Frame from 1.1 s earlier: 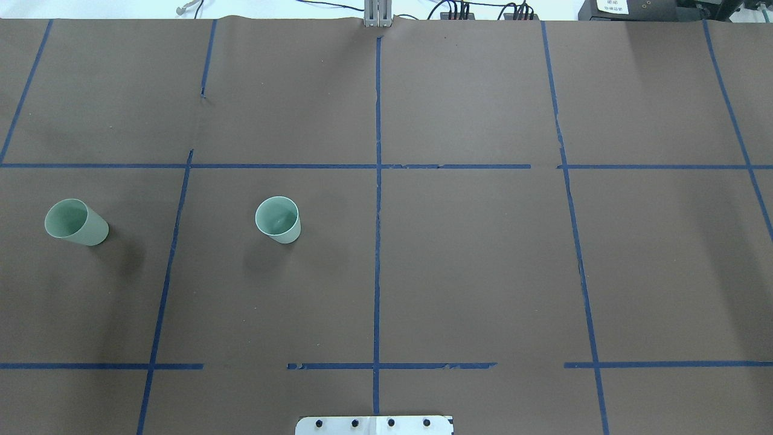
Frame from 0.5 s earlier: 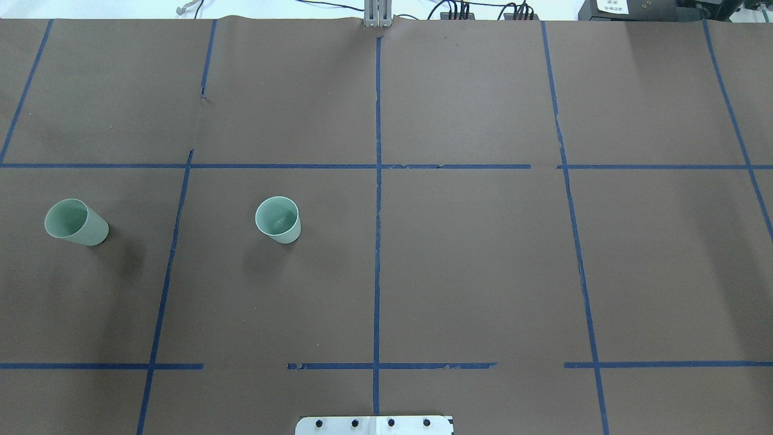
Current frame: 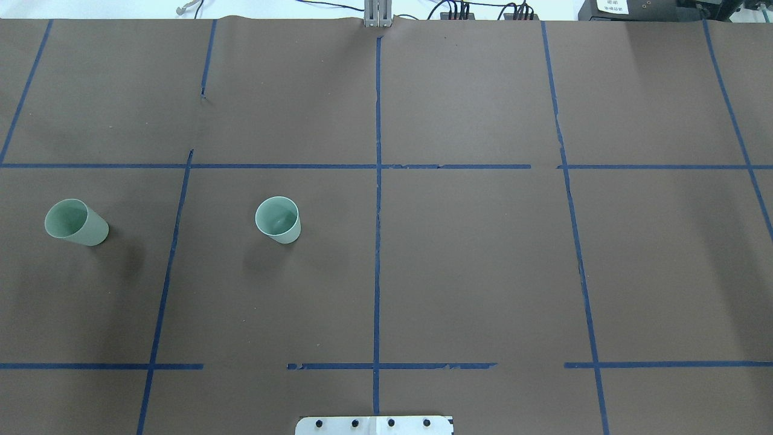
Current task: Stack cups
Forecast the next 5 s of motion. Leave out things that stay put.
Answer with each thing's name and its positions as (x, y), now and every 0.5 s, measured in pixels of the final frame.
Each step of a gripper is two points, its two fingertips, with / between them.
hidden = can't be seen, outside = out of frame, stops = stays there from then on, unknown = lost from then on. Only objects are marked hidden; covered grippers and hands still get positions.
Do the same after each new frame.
pale green cup: (76, 222) (76, 222) (76, 222) (76, 222) (76, 222) (76, 222) (96, 210) (128, 191) (166, 169) (221, 151) (257, 191)
robot's left gripper: outside outside/(35, 181) (19, 196)/(64, 192) (16, 202)/(62, 199) (26, 220)/(70, 218) (43, 226)/(63, 225) (64, 232)/(66, 232) (88, 213)/(89, 213) (150, 165)/(151, 165) (200, 158)/(201, 158) (234, 197)/(235, 196)

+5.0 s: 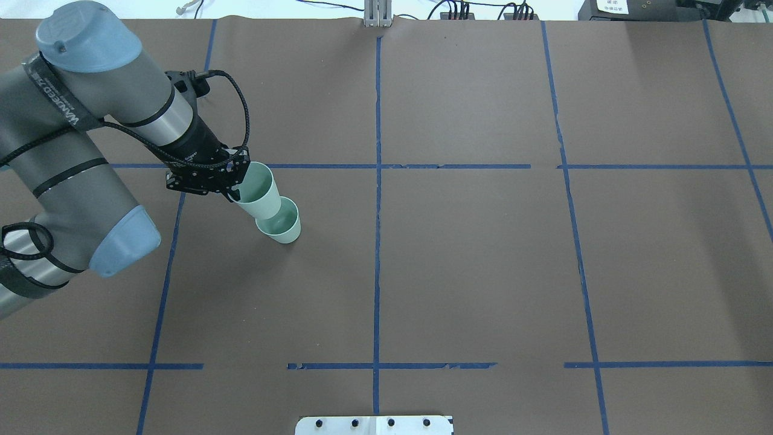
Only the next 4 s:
pale green cup: (256, 191) (265, 201) (275, 216) stops
robot's left gripper: (233, 196)/(235, 196) (244, 207)/(246, 206) (229, 202)/(255, 194) (196, 193)/(246, 184) (43, 150)/(95, 154) outside outside outside outside

